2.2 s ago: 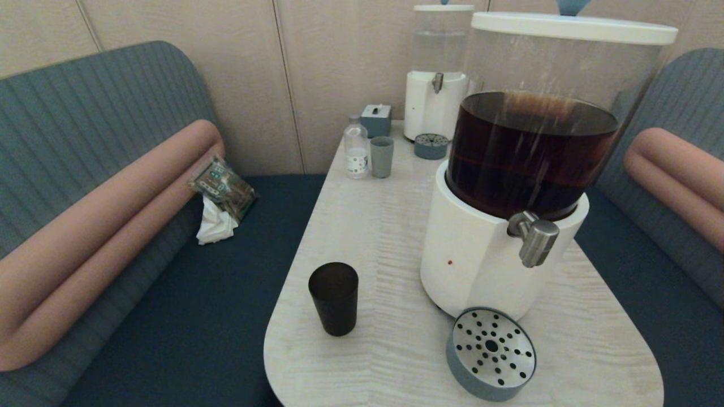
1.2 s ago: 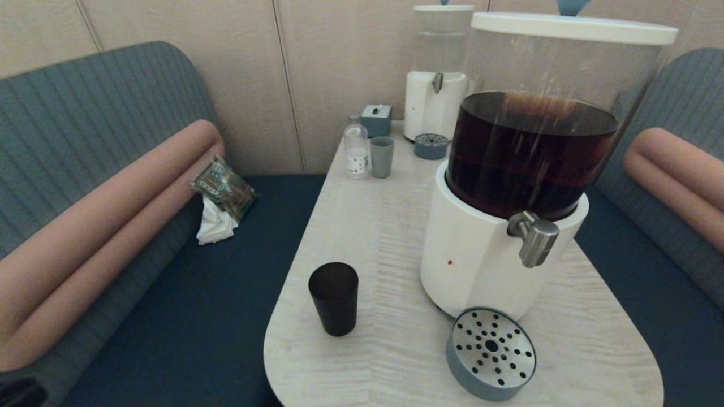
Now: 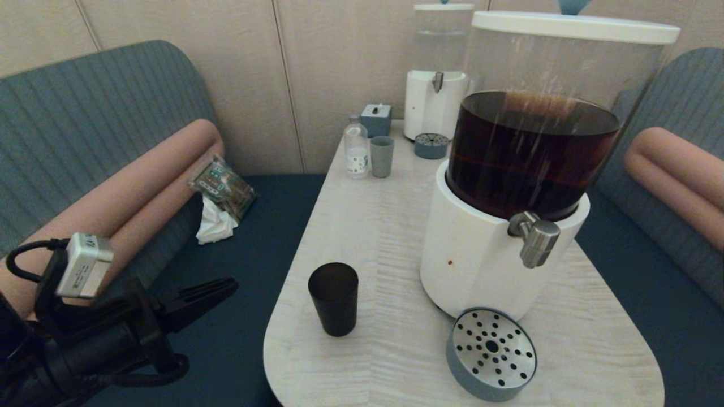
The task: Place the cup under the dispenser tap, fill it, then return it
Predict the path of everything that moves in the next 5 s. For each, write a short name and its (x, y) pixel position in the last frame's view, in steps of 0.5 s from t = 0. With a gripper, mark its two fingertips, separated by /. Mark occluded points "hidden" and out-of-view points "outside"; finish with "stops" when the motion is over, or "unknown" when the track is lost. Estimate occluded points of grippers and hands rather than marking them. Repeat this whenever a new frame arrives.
black cup: (335, 298) (335, 298) (335, 298) (335, 298) (335, 298) (335, 298) (335, 298) (335, 293) (335, 287) stops
robot's left gripper: (230, 278)/(231, 278) (235, 295)/(239, 299) (243, 298)/(261, 326) (258, 302)/(279, 340) (272, 303)/(292, 346) (298, 290)/(317, 335) (312, 280)/(332, 324) (318, 271)/(340, 310) (326, 265)/(350, 301) (331, 263)/(357, 299) (335, 274)/(349, 295)

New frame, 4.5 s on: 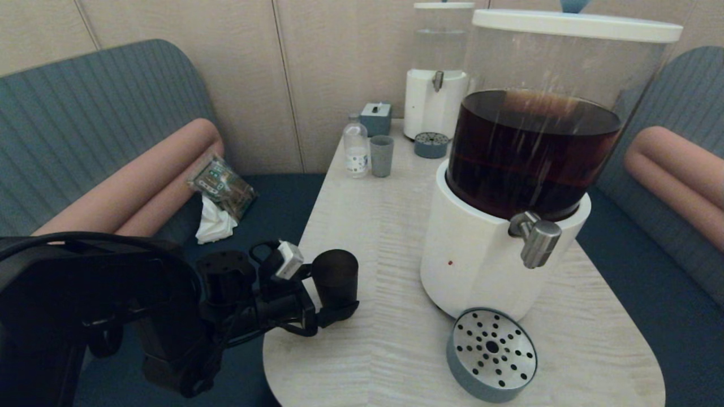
black cup: (336, 284) (331, 284) (337, 285) (359, 287) (423, 288) (461, 302) (487, 313) (494, 318) (496, 320) (497, 321) (507, 322)
robot's left gripper: (331, 263)/(356, 299) (335, 274)/(350, 295) (330, 272)/(345, 298) (371, 273)/(389, 310) (426, 274)/(448, 310) (462, 288)/(486, 323) (480, 296)/(506, 331) (488, 301)/(514, 335) (488, 305)/(513, 339) (488, 304)/(513, 338) (483, 296)/(518, 342)

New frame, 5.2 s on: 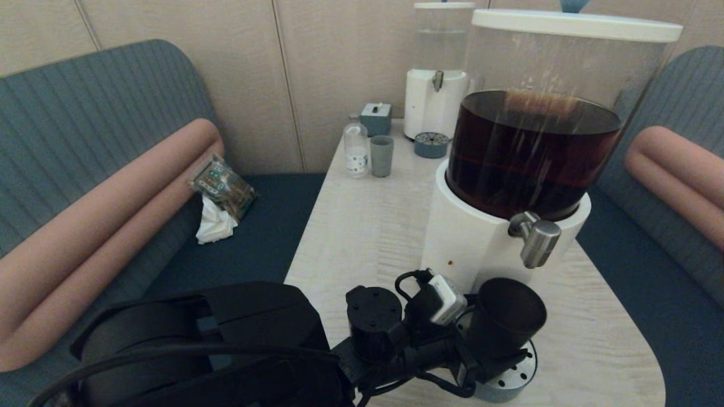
robot's left gripper: (481, 294)/(520, 344) (473, 292)/(518, 349) (456, 293)/(505, 359) (400, 271)/(456, 339) (275, 205)/(302, 217) (81, 188)/(82, 188) outside outside outside outside outside

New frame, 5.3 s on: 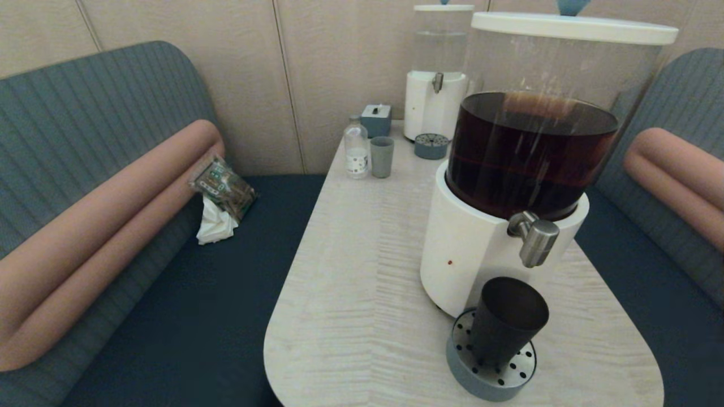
robot's right gripper: outside outside outside (718, 149)/(720, 149) (657, 205)/(659, 205) (642, 213)/(643, 213) (604, 212)/(605, 212) (578, 223)/(579, 222) (563, 217)/(564, 216) (557, 220)/(558, 220) (547, 220)/(548, 220)

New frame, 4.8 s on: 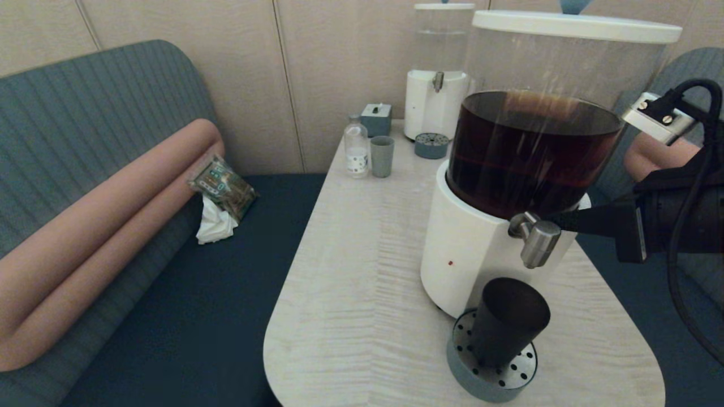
robot's right gripper: (552, 220)/(553, 220) (541, 220)/(542, 220) (534, 216)/(535, 216) (530, 224)/(531, 223) (528, 225)/(529, 224) (529, 212)/(530, 211) (538, 206)/(539, 206) (568, 193)/(569, 193) (641, 208)/(642, 208) outside outside

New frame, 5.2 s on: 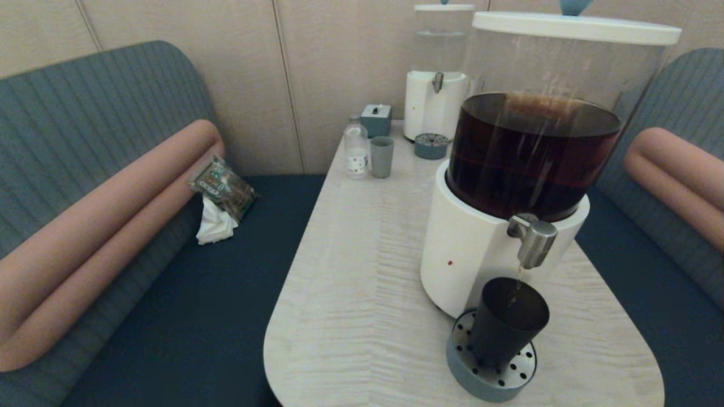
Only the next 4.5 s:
robot's left gripper: outside outside outside outside outside outside outside outside outside (107, 213)/(108, 213)

